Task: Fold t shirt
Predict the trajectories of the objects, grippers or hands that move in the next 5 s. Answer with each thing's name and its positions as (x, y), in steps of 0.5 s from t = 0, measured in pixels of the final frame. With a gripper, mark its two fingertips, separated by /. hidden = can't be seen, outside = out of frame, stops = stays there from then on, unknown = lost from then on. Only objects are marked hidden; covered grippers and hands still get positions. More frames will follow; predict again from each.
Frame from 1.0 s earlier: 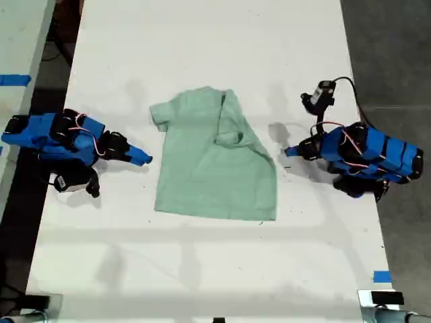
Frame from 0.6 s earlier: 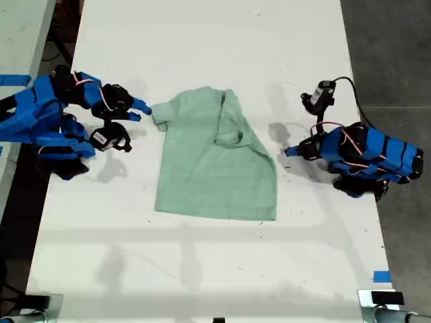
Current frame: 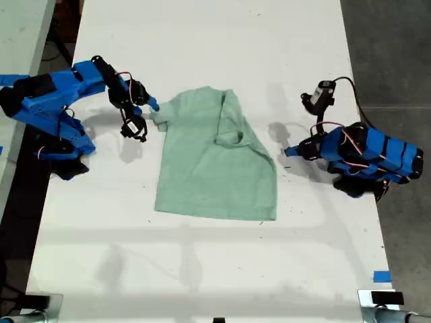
robot's left gripper: (150, 109)/(140, 111) (162, 114)/(153, 115) (162, 118)/(162, 118) (202, 107)/(201, 107) (219, 147)/(213, 145) (192, 115)/(184, 116) (152, 128)/(152, 129) (147, 123)/(147, 123) stops

